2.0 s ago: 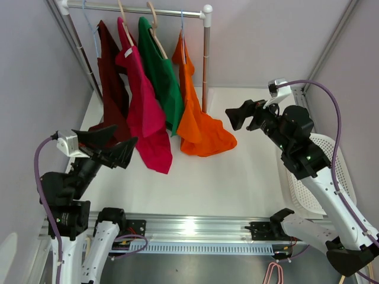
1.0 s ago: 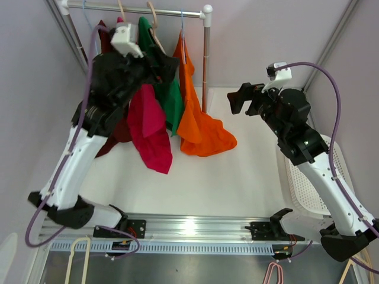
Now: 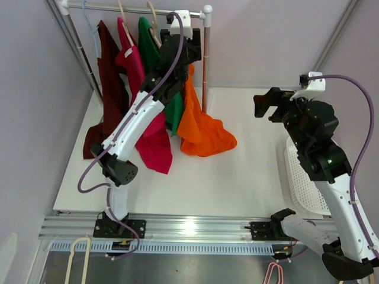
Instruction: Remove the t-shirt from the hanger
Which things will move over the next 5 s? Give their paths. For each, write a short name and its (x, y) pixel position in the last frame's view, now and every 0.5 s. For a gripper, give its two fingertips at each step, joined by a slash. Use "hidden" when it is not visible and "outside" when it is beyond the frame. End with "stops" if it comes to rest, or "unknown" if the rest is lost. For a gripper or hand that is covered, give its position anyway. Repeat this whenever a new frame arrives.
orange t-shirt: (198, 115) (199, 115) (200, 115) (198, 113) (197, 115) (196, 118) (199, 121) (205, 127) (204, 134) (202, 131) (229, 113)
light blue wire hanger: hidden hidden (188, 53) hidden hidden (181, 68) (182, 67) (182, 63) (186, 75) (157, 106) (152, 127)
robot's left gripper: (176, 42)/(194, 42) (183, 40)/(188, 40) (187, 35)/(187, 35) (172, 27)/(172, 27) (171, 51)/(171, 51) (173, 57)/(173, 57) (177, 58)/(177, 58) (174, 46)/(174, 46) (177, 51)/(177, 51) (160, 78)/(160, 78) (152, 115)/(152, 115)
robot's right gripper: (256, 96)/(281, 97) (259, 99)/(284, 100) (258, 103)/(283, 105) (253, 106)/(277, 106) (219, 128)/(238, 118) (194, 148)/(210, 133) (198, 132)/(199, 132) (210, 150)/(210, 150) (203, 177)/(203, 177) (219, 134)/(219, 134) (233, 87)/(233, 87)

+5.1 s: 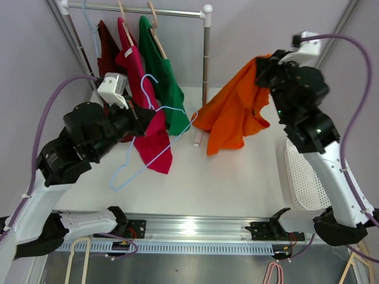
orange t-shirt: (237, 108) (293, 129) (349, 162) (328, 167) (315, 171) stops
light blue wire hanger: (152, 133) (161, 111) (170, 84) (175, 72) (182, 62) (190, 57) (192, 55) (193, 57) stops
robot's left gripper: (154, 111)/(154, 111) (153, 90)/(153, 90) (165, 61)/(165, 61) (162, 48)/(162, 48) (183, 31)/(183, 31) (190, 30)/(190, 30) (190, 27)/(190, 27) (192, 33)/(192, 33) (192, 39)/(194, 39) (182, 38)/(192, 37) (160, 28)/(173, 25)
robot's right gripper: (258, 57)/(258, 57) outside outside (363, 122)/(363, 122) (347, 131)/(357, 148) (355, 114)/(369, 137) (355, 100)/(372, 123) (350, 99)/(368, 121) (348, 99)/(366, 121) (345, 99)/(363, 120) (342, 98)/(360, 119)

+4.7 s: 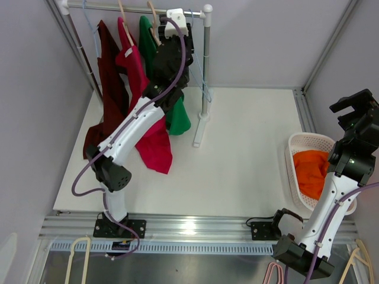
green t-shirt: (165, 83) (165, 83) (165, 83) (165, 83) (163, 83) (164, 82) (162, 91) (158, 95) (149, 111) (159, 127) (162, 133)
beige plastic hanger: (160, 49) (160, 49) (160, 49) (160, 49) (158, 49) (158, 48) (152, 47) hidden (126, 65) hidden hidden
robot's left gripper: (173, 30)/(185, 29) (152, 25)/(166, 20) (150, 32)/(162, 29) (151, 34)/(159, 31) (149, 27)/(149, 26) (149, 25)/(149, 25) (147, 24)/(147, 24) (151, 19)/(151, 19) (128, 38)/(128, 38) (138, 52)/(138, 52) (136, 52)/(136, 52)
robot's right gripper: (344, 99)/(362, 120) (338, 97)/(356, 117) (311, 86)/(329, 101) (310, 80)/(330, 95) (309, 80)/(329, 95) (306, 80)/(326, 94) (302, 81)/(322, 94) (295, 81)/(316, 93) (232, 108)/(252, 103) (174, 148)/(193, 131) (158, 136)/(167, 128)

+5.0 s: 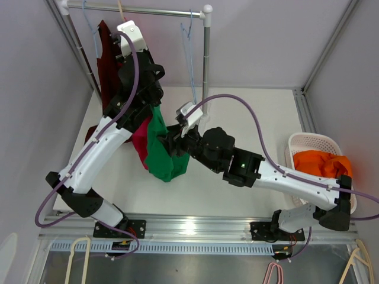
green t-shirt: (162, 133) (169, 133) (174, 135) (178, 136) (181, 136) (185, 144) (187, 153) (194, 154) (260, 139) (326, 102) (313, 142)
beige plastic hanger: hidden (163, 68) (158, 70) (147, 90) (133, 101) (122, 109) (125, 105) (134, 87) (141, 71) (150, 62) (161, 52)
robot's left gripper: (136, 52)/(136, 52) (153, 47)/(153, 47) (149, 34)/(149, 34) (140, 61)/(140, 61) (141, 64)/(141, 64) (119, 73)/(119, 73) (126, 68)/(126, 68) (135, 53)/(135, 53) (139, 35)/(139, 35) (152, 27)/(152, 27) (165, 20)/(165, 20)
robot's right gripper: (158, 136)/(167, 128) (168, 146)/(168, 146) (189, 171)/(189, 171) (197, 143)/(197, 143) (207, 147)/(207, 147) (196, 156)/(196, 156) (188, 177)/(205, 168) (203, 172)/(203, 172) (290, 97)/(290, 97) (378, 54)/(378, 54) (354, 121)/(354, 121)

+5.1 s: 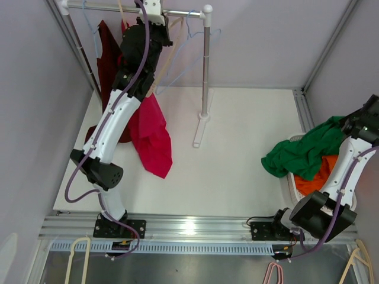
green t-shirt: (309, 149) (317, 133) (344, 99) (320, 137) (313, 147) stops
beige plastic hanger: (162, 51) (169, 50) (171, 50) (173, 52) (175, 53) stops
robot's left gripper: (166, 18)/(166, 18) (172, 20)/(172, 20) (174, 21)/(174, 21) (176, 25)/(176, 25) (179, 27)/(179, 27) (174, 25)/(183, 27) (150, 16)/(161, 17) (126, 13)/(137, 11) (130, 26)/(138, 24) (121, 19)/(129, 16) (121, 20)/(121, 20)
robot's right gripper: (347, 124)/(347, 124) (367, 95)/(367, 95) outside (356, 123)/(356, 123) (325, 133)/(336, 152) (328, 105)/(343, 124) (316, 98)/(332, 116) (311, 97)/(327, 115) (311, 97)/(328, 114) (308, 85)/(326, 101) (310, 82)/(329, 98)

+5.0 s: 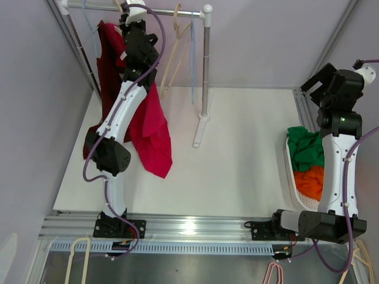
magenta t-shirt: (145, 110) (145, 109) (144, 111) (138, 108) (143, 127) (147, 141) (147, 142) (152, 147) (159, 159) (161, 153) (158, 158)
beige plastic hanger: (128, 44) (126, 43) hidden (111, 52) hidden hidden hidden hidden (135, 65) (132, 77) (103, 108)
robot's left gripper: (121, 20)/(121, 20) (118, 19)/(118, 19) (111, 7)/(111, 7) (106, 28)/(106, 28) (112, 44)/(112, 44) (116, 48)/(116, 48) (119, 54)/(119, 54) (123, 45)/(123, 45) (119, 34)/(119, 34) (129, 46)/(129, 46) (98, 63)/(98, 63)
robot's right gripper: (310, 82)/(329, 98) (306, 82)/(325, 98) (302, 85)/(321, 101) (251, 97)/(274, 100) (189, 146)/(209, 131) (159, 144)/(178, 127) (149, 134)/(150, 134) (156, 140)/(156, 140) (172, 168)/(172, 168) (183, 154)/(183, 154) (164, 147)/(164, 147)

